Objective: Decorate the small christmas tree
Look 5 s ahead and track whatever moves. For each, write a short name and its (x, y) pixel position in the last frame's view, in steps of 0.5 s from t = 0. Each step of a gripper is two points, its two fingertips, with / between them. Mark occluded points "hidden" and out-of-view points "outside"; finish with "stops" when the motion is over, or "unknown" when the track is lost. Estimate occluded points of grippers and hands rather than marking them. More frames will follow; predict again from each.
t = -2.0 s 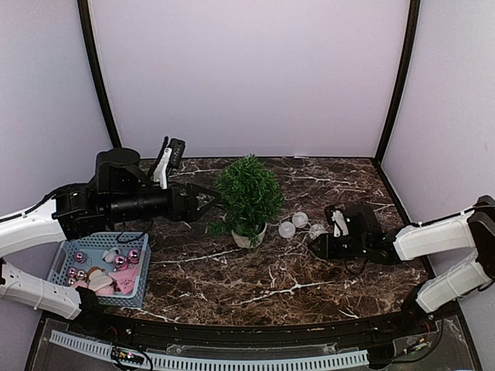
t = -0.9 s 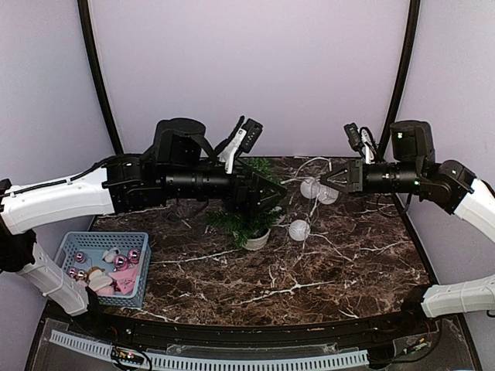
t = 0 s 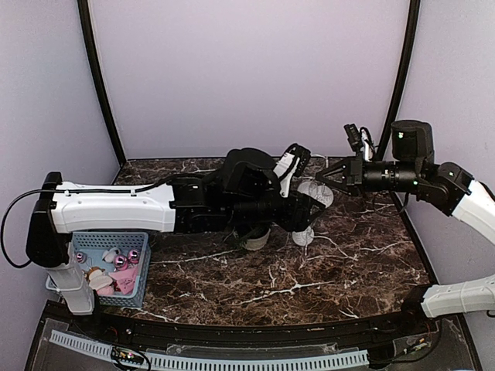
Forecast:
white ball string lights: (312, 207) (311, 210) (296, 238) (265, 258) (246, 260) (241, 261) (246, 265) (251, 269) stops
left gripper: (326, 206)/(324, 209) (319, 207)/(317, 210) (302, 221)/(301, 225) (269, 240)/(267, 243) (243, 250)/(241, 253) (237, 252)/(235, 255) (223, 254)/(221, 257) (207, 256)/(205, 259) (248, 244)/(245, 249) (252, 254)/(250, 258) (238, 264)/(237, 267)
right gripper: (315, 175)/(316, 179) (315, 175)/(316, 179) (324, 177)/(325, 182) (308, 217)/(309, 222) (280, 233)/(281, 237) (261, 239)/(261, 243) (261, 240)/(262, 243) (265, 240)/(265, 243) stops

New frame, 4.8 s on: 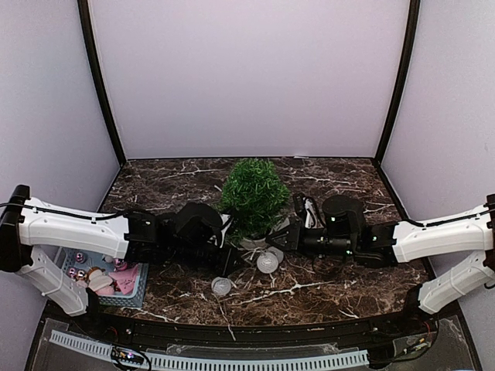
white ball string lights: (251, 267) (248, 266) (245, 267) (250, 267) (251, 268) (253, 268) (254, 268) (250, 266) (242, 258) (232, 253) (248, 269)
left gripper: (244, 262)/(243, 265) (226, 265)/(225, 269) (213, 263)/(211, 266) (213, 257)/(212, 260) (235, 257)/(233, 260) (256, 256)/(254, 260) (262, 251)/(260, 255) (242, 241)/(240, 244) (199, 234)/(197, 238) (158, 219)/(156, 223) (162, 224)/(160, 228)
right gripper: (265, 238)/(266, 241) (265, 239)/(266, 243) (263, 242)/(264, 246) (267, 240)/(268, 243) (267, 241)/(268, 244) (267, 241)/(268, 245) (270, 244)/(271, 247) (276, 246)/(277, 249) (279, 245)/(280, 248) (285, 240)/(285, 243) (287, 235)/(287, 239)

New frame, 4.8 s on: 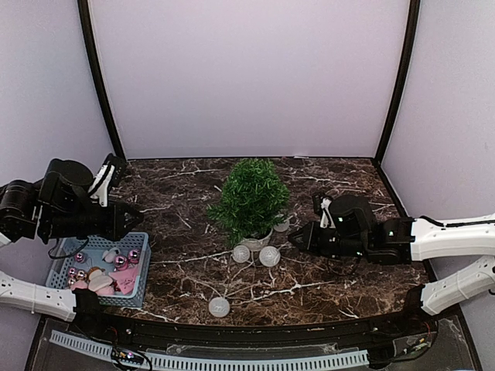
white ball string lights: (245, 268) (255, 271) (259, 271) (263, 269) (264, 268) (263, 270) (265, 268) (267, 265) stops
left gripper: (144, 216)/(142, 220) (201, 242)/(199, 246) (263, 260)/(261, 264) (299, 264)/(298, 268) (288, 265)/(286, 268) (269, 270)/(267, 273) (222, 248)/(220, 251) (169, 212)/(167, 216) (207, 221)/(205, 227) (255, 240)/(252, 244) (283, 253)/(281, 258)
right gripper: (288, 237)/(288, 240) (284, 233)/(285, 237) (281, 231)/(281, 235) (281, 228)/(282, 232) (283, 228)/(284, 232) (284, 235)/(285, 238) (288, 240)/(289, 243) (293, 243)/(294, 246) (292, 243)/(293, 246) (290, 242)/(291, 245) (288, 240)/(289, 243)

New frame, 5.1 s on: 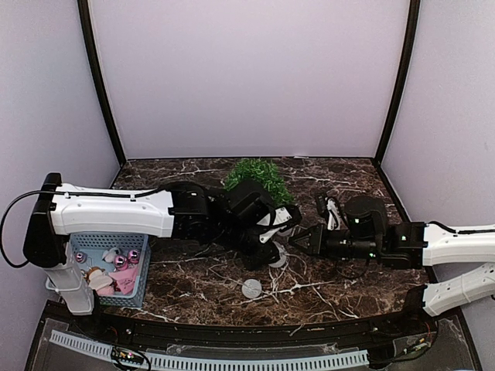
white ball string lights: (268, 266) (267, 266) (266, 265) (249, 255) (244, 245) (224, 235) (219, 250) (220, 259) (224, 260) stops
left gripper: (280, 254)/(278, 260) (270, 254)/(268, 257) (251, 257)/(248, 260) (217, 236)/(214, 239) (169, 204)/(167, 208) (140, 185)/(139, 189) (147, 205)/(145, 209) (175, 223)/(172, 230) (207, 245)/(202, 253) (218, 259)/(214, 265) (224, 254)/(222, 258)
right gripper: (288, 240)/(288, 243) (289, 235)/(290, 238) (288, 221)/(288, 224) (300, 212)/(301, 215) (296, 204)/(297, 207) (271, 208)/(272, 211) (262, 224)/(262, 227) (256, 229)/(257, 232) (255, 226)/(256, 229) stops

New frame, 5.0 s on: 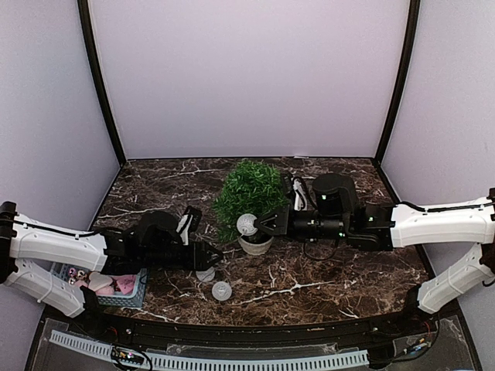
white ball string lights: (225, 260) (218, 254) (212, 254) (211, 252) (210, 256) (207, 257) (206, 261) (203, 267) (204, 261) (208, 248) (205, 243)
left gripper: (224, 254)/(223, 257) (202, 237)/(201, 241) (191, 233)/(190, 237) (192, 232)/(190, 237) (192, 238)/(190, 243) (185, 235)/(184, 239) (186, 239)/(184, 242) (185, 246)/(184, 250) (193, 231)/(192, 235) (203, 203)/(202, 207) (196, 198)/(195, 202)

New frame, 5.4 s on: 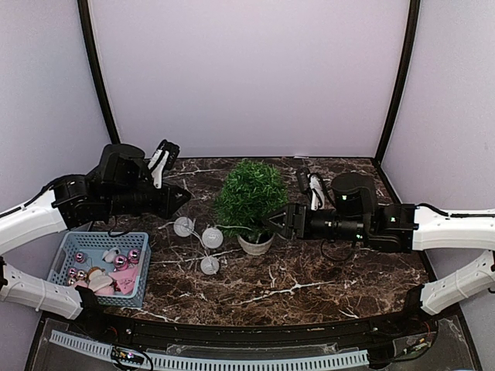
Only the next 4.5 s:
white ball string lights: (203, 240) (214, 240) (217, 239) (219, 237) (221, 236) (223, 237) (224, 240) (225, 242) (225, 241) (226, 237)
small green potted tree: (251, 206) (252, 206) (254, 206) (256, 206) (258, 206) stops
left gripper: (192, 194)/(190, 198) (223, 196)/(221, 200) (225, 193)/(224, 196) (228, 189)/(226, 193) (230, 186)/(228, 190) (231, 186)/(229, 191) (229, 186)/(226, 191) (224, 195)/(221, 200) (228, 207)/(227, 210) (229, 196)/(227, 200)
right gripper: (261, 218)/(262, 223) (261, 219)/(261, 223) (259, 217)/(260, 221) (257, 214)/(258, 219) (256, 213)/(257, 217) (256, 212)/(256, 217) (256, 210)/(256, 215) (256, 207)/(257, 212) stops

